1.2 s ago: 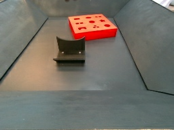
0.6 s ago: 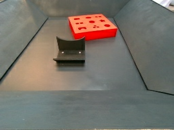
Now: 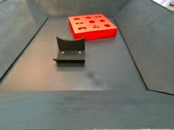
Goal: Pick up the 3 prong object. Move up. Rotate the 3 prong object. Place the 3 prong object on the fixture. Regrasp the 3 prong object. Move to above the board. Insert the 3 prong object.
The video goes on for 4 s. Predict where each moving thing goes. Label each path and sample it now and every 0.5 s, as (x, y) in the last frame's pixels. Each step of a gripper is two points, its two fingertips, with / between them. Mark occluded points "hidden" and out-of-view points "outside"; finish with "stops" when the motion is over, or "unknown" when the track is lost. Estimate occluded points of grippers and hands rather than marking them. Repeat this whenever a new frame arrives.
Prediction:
brown three-prong peg: hidden hidden hidden hidden (93, 4) (94, 11) (95, 16) stops
gripper: outside outside outside outside outside (89, 9)/(95, 10) (92, 13)/(98, 14) stops

